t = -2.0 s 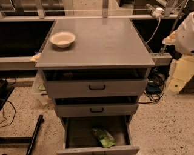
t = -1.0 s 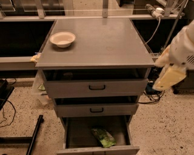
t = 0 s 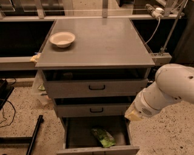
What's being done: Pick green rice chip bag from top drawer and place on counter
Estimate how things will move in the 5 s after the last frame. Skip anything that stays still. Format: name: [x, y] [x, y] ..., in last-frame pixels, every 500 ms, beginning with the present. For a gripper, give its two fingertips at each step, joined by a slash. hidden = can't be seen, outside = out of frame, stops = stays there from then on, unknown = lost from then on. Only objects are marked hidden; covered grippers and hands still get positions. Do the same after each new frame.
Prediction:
robot gripper: [125, 117]/[127, 112] [124, 119]/[125, 115] [120, 128]/[121, 124] [114, 129]/[115, 125] [112, 129]/[114, 126] [111, 131]/[113, 128] [107, 134]/[109, 131] [105, 131]/[107, 128] [105, 131]/[107, 128] [107, 130]/[109, 127] [106, 129]/[108, 126]

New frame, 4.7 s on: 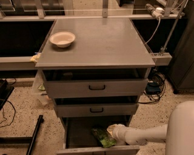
green rice chip bag: [104, 137] [104, 137] [104, 137] [104, 137] [104, 137] [104, 137] [103, 137] [103, 137] [101, 136] [102, 133] [103, 130]
robot gripper: [107, 130]/[109, 127] [106, 128]/[108, 126] [101, 133]/[109, 124] [96, 138]/[111, 122] [95, 139]/[110, 123] [95, 139]/[109, 124] [95, 141]/[109, 126] [96, 142]/[108, 129] [98, 141]/[105, 131] [100, 137]/[106, 128] [102, 133]/[108, 126]

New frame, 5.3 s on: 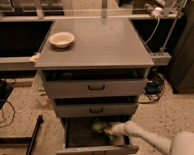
green rice chip bag: [104, 128] [104, 129] [103, 132] [104, 134] [107, 132] [107, 122] [107, 113] [108, 111] [109, 110] [110, 101] [110, 100]
robot gripper: [104, 130]/[109, 124] [105, 132]/[109, 124] [104, 135]/[108, 126] [106, 136]/[109, 126] [109, 133]/[111, 124] [108, 124]/[111, 114] [108, 114]/[111, 104] [109, 112]/[112, 101] [110, 111]/[112, 99] [111, 102]/[112, 89] [111, 100]/[112, 87]

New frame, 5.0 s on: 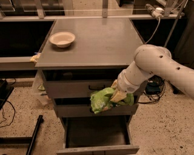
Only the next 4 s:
green rice chip bag: [110, 100] [113, 88] [115, 78] [117, 68] [116, 58] [111, 47] [106, 40] [105, 41] [105, 41]
robot gripper: [111, 100]/[112, 87] [113, 89]/[115, 76] [115, 79]/[118, 65] [117, 70]/[120, 55] [116, 60]/[119, 46] [111, 48]/[115, 35] [106, 41]/[111, 29] [105, 42]/[109, 30] [104, 42]/[109, 31]

